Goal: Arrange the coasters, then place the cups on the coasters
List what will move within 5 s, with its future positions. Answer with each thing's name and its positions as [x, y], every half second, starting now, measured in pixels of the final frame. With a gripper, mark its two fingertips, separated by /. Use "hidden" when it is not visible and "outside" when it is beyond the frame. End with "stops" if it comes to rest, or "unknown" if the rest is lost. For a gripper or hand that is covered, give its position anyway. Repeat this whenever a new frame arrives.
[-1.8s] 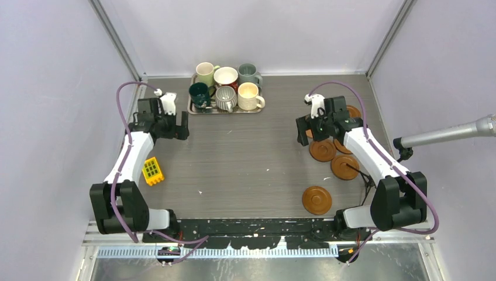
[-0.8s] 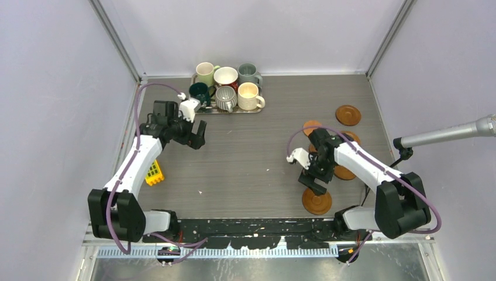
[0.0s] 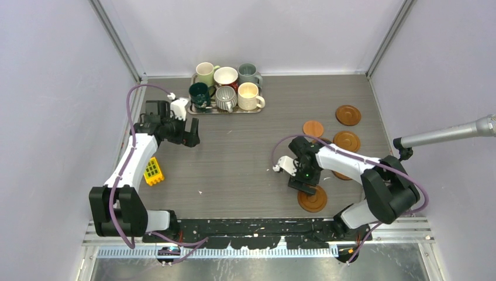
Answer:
brown wooden coaster: [312, 199] [264, 169] [231, 150] [231, 150] [231, 150] [230, 150] [217, 152] [198, 153] [185, 153] stops
small orange coaster: [313, 129] [313, 129] [313, 129] [313, 129] [313, 129] [313, 129] [305, 131] [274, 140] [243, 149] [222, 155] [217, 158]
robot's left gripper: [180, 135]/[199, 141] [174, 136]/[193, 139] [174, 136]/[192, 139] [209, 134]/[224, 144] [221, 139]/[233, 150] [219, 140]/[230, 150] [205, 143]/[215, 151] [185, 147]/[194, 151] [169, 148]/[178, 152] [167, 151]/[177, 155] [175, 142]/[186, 147]
robot's right gripper: [308, 194]/[311, 180] [266, 169]/[271, 157] [231, 146]/[238, 137] [284, 121]/[298, 114] [309, 128]/[321, 122] [317, 131]/[329, 126] [308, 134]/[317, 131] [277, 143]/[283, 138] [237, 148]/[243, 143] [217, 153]/[222, 148] [212, 153]/[217, 149]

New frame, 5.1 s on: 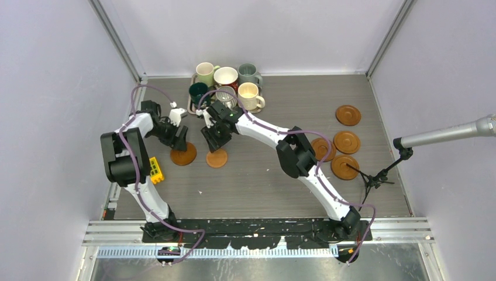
brown wooden coaster: [322, 149] [322, 149] [322, 149] [322, 150] [317, 151] [284, 157] [255, 156] [248, 159] stops
robot's left gripper: [176, 143]/[186, 149] [173, 147]/[179, 152] [165, 151]/[177, 160] [163, 143]/[179, 153] [164, 141]/[180, 150] [168, 142]/[184, 148] [170, 143]/[186, 147] [170, 143]/[187, 146] [174, 143]/[190, 146] [179, 140]/[195, 146] [180, 142]/[196, 147]
robot's right gripper: [211, 153]/[218, 148] [221, 158]/[229, 150] [273, 146]/[283, 140] [310, 154]/[321, 149] [307, 159]/[317, 154] [271, 166]/[278, 159] [243, 166]/[249, 158] [239, 170]/[245, 162] [263, 145]/[273, 138] [326, 159]/[340, 154] [331, 175]/[345, 171]

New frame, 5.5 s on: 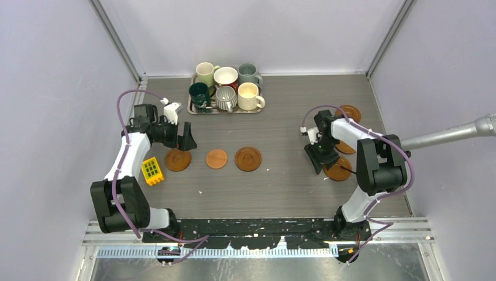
brown wooden coaster: [338, 168] [323, 168] [317, 167] [317, 167] [316, 168] [311, 169] [305, 169] [297, 166] [291, 162] stops
silver microphone on black tripod: [437, 141] [426, 135] [423, 134] [423, 134] [423, 134] [424, 134] [413, 129] stops
robot's right gripper: [317, 173]/[326, 169] [302, 172]/[311, 167] [299, 169]/[308, 163] [305, 171]/[314, 162] [303, 176]/[312, 169] [298, 176]/[307, 169] [290, 174]/[298, 169] [283, 171]/[291, 166] [277, 168]/[285, 161] [291, 155]/[298, 148] [324, 163]/[330, 159]

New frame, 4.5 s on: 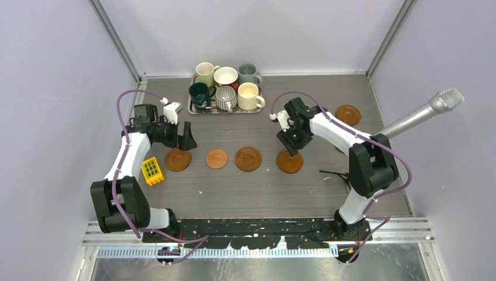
silver microphone on black tripod: [409, 128] [411, 128] [413, 129] [415, 129] [410, 128] [410, 128] [414, 130] [425, 133] [429, 134] stops
robot's right gripper: [292, 155]/[300, 148] [325, 164]/[331, 159] [336, 166]/[342, 162] [333, 170]/[339, 165] [319, 163]/[323, 159] [318, 170]/[319, 168] [321, 173]/[322, 172] [331, 180]/[332, 179] [325, 175]/[331, 171] [326, 142]/[333, 137] [342, 141]/[348, 137]

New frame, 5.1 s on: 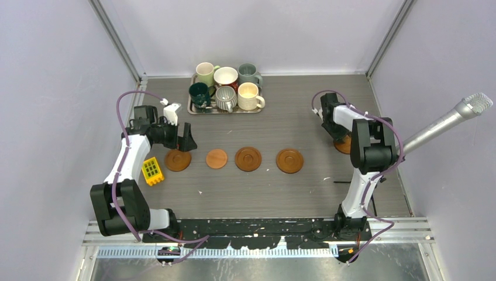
brown wooden coaster: [346, 143] [338, 151] [330, 158] [325, 163] stops
brown wooden coaster: [348, 115] [348, 115] [348, 115] [348, 115] [348, 115] [348, 115] [348, 115] [329, 119] [291, 129] [260, 138] [260, 138]
robot's left gripper: [180, 141]/[196, 146] [180, 141]/[196, 146] [180, 141]/[196, 147] [180, 142]/[196, 147] [181, 141]/[197, 147] [182, 141]/[198, 146] [182, 141]/[198, 146] [182, 141]/[198, 147] [181, 140]/[197, 145] [188, 134]/[204, 140] [237, 123]/[251, 135]
robot's right gripper: [344, 142]/[350, 137] [341, 147]/[347, 143] [325, 160]/[329, 155] [321, 158]/[326, 154] [331, 120]/[337, 117] [343, 111]/[347, 108] [350, 116]/[354, 114] [327, 121]/[330, 118] [286, 130]/[289, 128] [259, 136]/[262, 134] [290, 115]/[295, 113]

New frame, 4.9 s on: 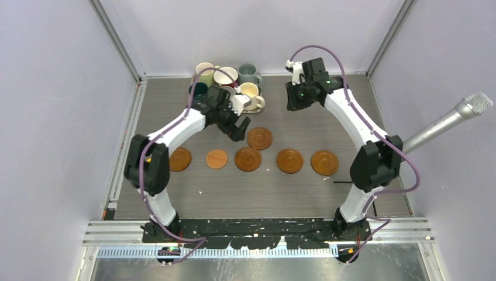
brown wooden coaster: [260, 138] [260, 138] [250, 136] [210, 129] [164, 132] [148, 148] [140, 163] [138, 164] [139, 159] [142, 158] [145, 158]
yellow toy block: hidden [153, 171] [153, 171] [153, 171] [153, 171] [153, 173] [156, 179] stops
robot's left gripper: [231, 125]/[244, 138] [245, 123]/[258, 135] [246, 130]/[254, 136] [201, 124]/[207, 126] [153, 131]/[159, 131] [135, 148]/[142, 149] [129, 166]/[135, 168] [125, 160]/[130, 161] [135, 155]/[140, 156] [139, 156]/[148, 158] [148, 119]/[162, 121]
robot's right gripper: [287, 109]/[291, 108] [290, 134]/[298, 132] [289, 133]/[298, 130] [290, 133]/[299, 130] [289, 133]/[298, 131] [287, 135]/[297, 132] [287, 137]/[297, 133] [286, 137]/[295, 134] [285, 138]/[295, 135] [285, 138]/[295, 135] [282, 112]/[292, 110]

